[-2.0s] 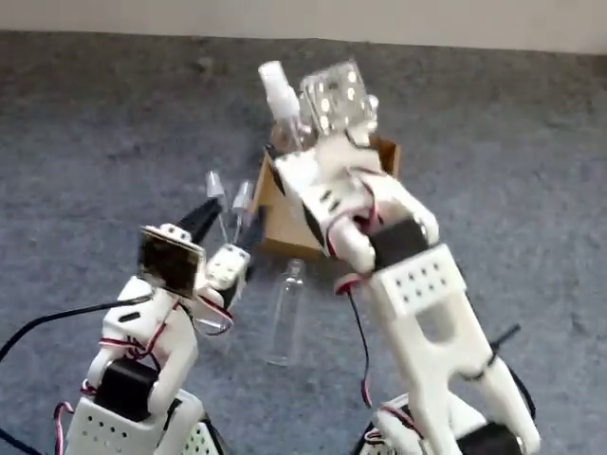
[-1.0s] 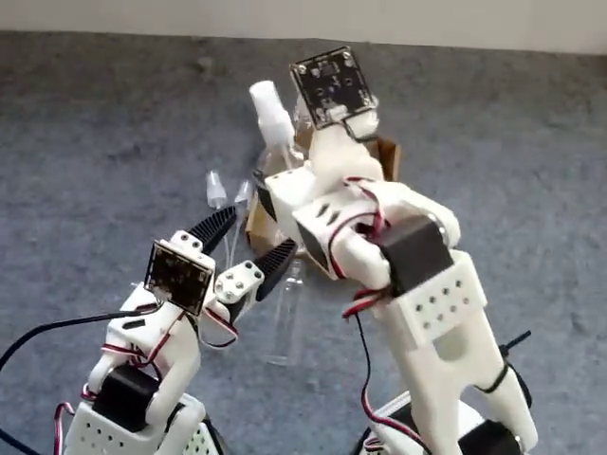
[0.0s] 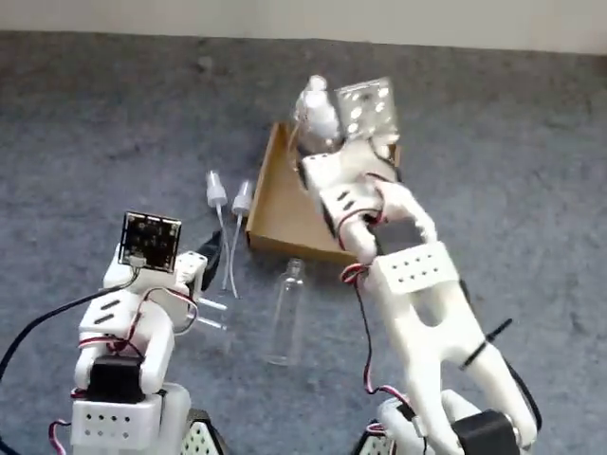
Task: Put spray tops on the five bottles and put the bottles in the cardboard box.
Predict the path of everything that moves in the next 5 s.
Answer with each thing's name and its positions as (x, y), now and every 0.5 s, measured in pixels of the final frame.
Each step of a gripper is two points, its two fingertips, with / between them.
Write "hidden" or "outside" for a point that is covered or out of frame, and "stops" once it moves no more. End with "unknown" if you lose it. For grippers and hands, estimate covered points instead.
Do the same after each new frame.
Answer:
clear bottle with white spray top: (320, 152) (301, 158) (292, 158) (290, 157) (289, 158) (291, 163) (292, 167) (292, 168) (292, 168) hidden (292, 168)
right gripper: (298, 163)/(334, 154) (279, 161)/(315, 152) (270, 158)/(306, 150) (270, 156)/(306, 149) (268, 158)/(306, 151) (268, 161)/(308, 152) (268, 158)/(309, 148) (267, 139)/(309, 129) (266, 132)/(308, 122) (254, 244)/(295, 227) (271, 313)/(305, 294)

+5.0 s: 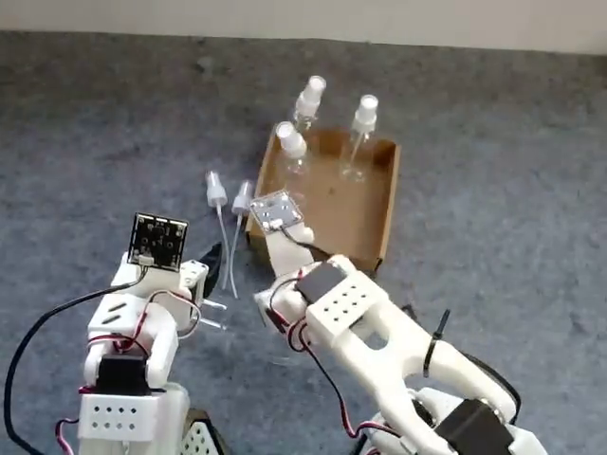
clear plastic bottle: (291, 315) (312, 320) (392, 295) (472, 275) (495, 268) (497, 265) (498, 265) (499, 265) (491, 254) (475, 234) (460, 214)
white spray top with tube: (221, 224) (221, 224) (221, 224) (221, 224) (221, 224) (209, 227) (182, 184) (172, 190) (175, 232) (176, 261) (176, 290)
left gripper: (197, 241)/(221, 242) (197, 241)/(221, 242) (184, 232)/(217, 233) (178, 187)/(214, 185) (188, 177)/(221, 175) (195, 191)/(220, 191) (179, 151)/(198, 152) (174, 161)/(194, 163) (179, 200)/(200, 204) (179, 225)/(200, 228) (180, 249)/(201, 252)
right gripper: (271, 313)/(305, 294) (292, 309)/(322, 298) (372, 288)/(401, 285) (453, 269)/(483, 272) (478, 260)/(508, 266) (480, 256)/(510, 263) (480, 256)/(511, 263) (483, 250)/(513, 257) (473, 234)/(505, 240) (454, 214)/(489, 216) (435, 194)/(473, 192)

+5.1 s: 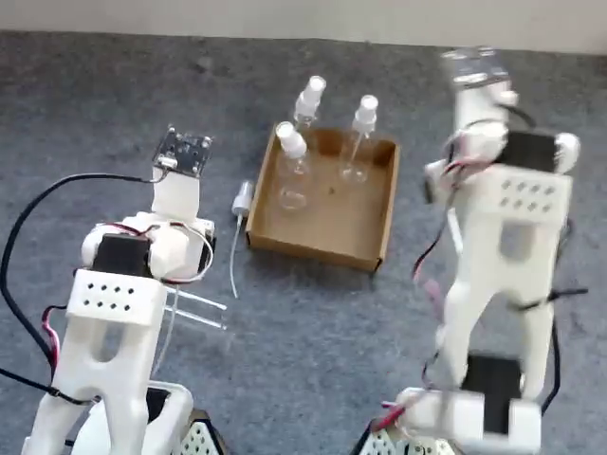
clear plastic bottle: (457, 210) hidden (254, 313) (256, 311) (262, 306) (263, 291) (266, 278) (274, 271) (279, 265) stops
white spray top with tube: (176, 296) (140, 207) (144, 210) (163, 217) (190, 229) (216, 237) (232, 239) (246, 238) (249, 230) (256, 227) (259, 232)
left gripper: (180, 254)/(201, 257) (112, 157)/(140, 154) (99, 176)/(125, 159) (122, 187)/(151, 170) (155, 200)/(186, 185) (182, 209)/(212, 198) (197, 213)/(228, 204) (208, 213)/(244, 208) (215, 217)/(264, 218) (207, 212)/(247, 219) (174, 192)/(216, 193)
right gripper: (432, 190)/(469, 188) (287, 279)/(314, 256) (231, 313)/(252, 287) (233, 314)/(254, 287) (240, 308)/(262, 282) (236, 286)/(263, 262) (234, 271)/(264, 245) (240, 264)/(270, 234) (243, 254)/(273, 221) (244, 248)/(275, 214) (239, 248)/(276, 218)

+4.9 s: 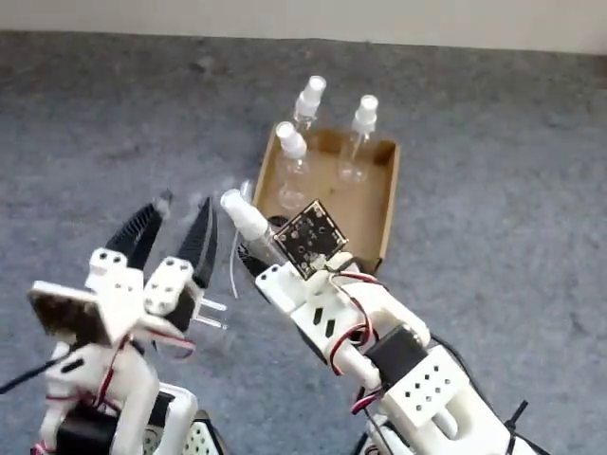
clear plastic bottle: (284, 264) (282, 266) (290, 255) (318, 208) (302, 205) (311, 192) (355, 163) (354, 185) (350, 192) stops
white spray top with tube: (258, 231) (266, 236) (276, 223) (312, 168) (296, 162) (309, 148) (367, 121) (365, 155) (360, 167) stops
left gripper: (168, 195)/(211, 196) (199, 178)/(238, 180) (200, 184)/(239, 186) (189, 192)/(230, 194) (211, 201)/(267, 222) (224, 207)/(291, 237) (224, 208)/(293, 231) stops
right gripper: (239, 248)/(276, 218) (239, 248)/(277, 218) (252, 234)/(290, 207) (288, 179)/(331, 168) (270, 175)/(315, 166) (282, 161)/(326, 155) (339, 129)/(378, 129) (343, 150)/(378, 150) (341, 161)/(375, 159) (341, 154)/(374, 153) (344, 152)/(377, 152)

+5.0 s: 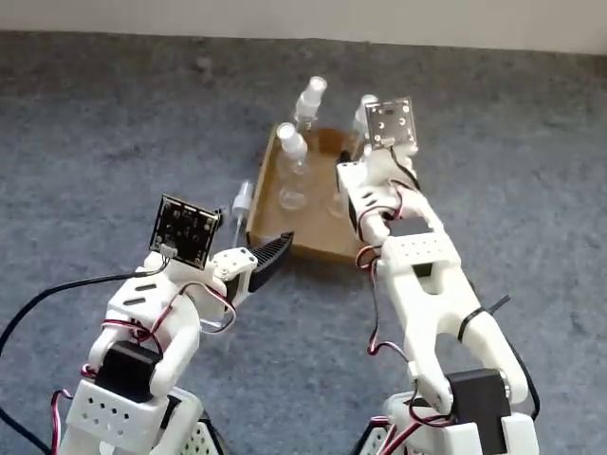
clear plastic bottle: (182, 305) (182, 305) (182, 305) (182, 305) (182, 305) (182, 305) (182, 305) hidden (193, 299) (314, 266) (444, 255)
left gripper: (224, 209)/(293, 232) (224, 209)/(293, 232) (224, 209)/(293, 232) (224, 209)/(293, 232) (216, 208)/(284, 228) (184, 200)/(249, 213) outside outside (0, 249)/(7, 252) (66, 227)/(105, 235) (156, 202)/(209, 206)
right gripper: (344, 152)/(377, 152) (344, 152)/(379, 151) (345, 148)/(379, 147) (346, 141)/(380, 140) (346, 128)/(382, 125) (318, 141)/(355, 133) (211, 270)/(236, 246) (171, 322)/(187, 294) (183, 317)/(197, 290) (300, 275)/(325, 256) (425, 263)/(457, 258)

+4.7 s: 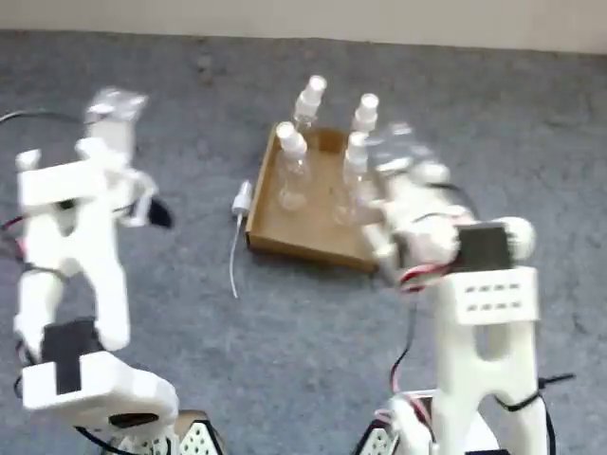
clear plastic bottle: (395, 245) (478, 263) (493, 268) (492, 270) (487, 282) (489, 284) (490, 285) (490, 285) (488, 284) hidden hidden
white spray top with tube: (238, 229) (238, 229) (228, 231) (216, 232) (168, 269) (160, 299) (163, 307) (169, 298) (184, 281) (199, 290) (199, 290)
left gripper: (110, 212)/(171, 223) (187, 196)/(235, 195) (211, 195)/(245, 197) (223, 199)/(242, 206) (175, 235)/(196, 242) (167, 265)/(189, 271) (171, 270)/(193, 276) (174, 258)/(196, 265) (184, 238)/(206, 244) (197, 249)/(220, 255) (197, 249)/(220, 255)
right gripper: (374, 249)/(406, 236) (459, 272)/(490, 272) (475, 278)/(507, 281) (474, 280)/(506, 282) (469, 289)/(501, 293) (471, 290)/(502, 294) (471, 290)/(503, 294) (471, 289)/(502, 293) (473, 284)/(504, 288) (487, 265)/(516, 271) (484, 265)/(514, 271)

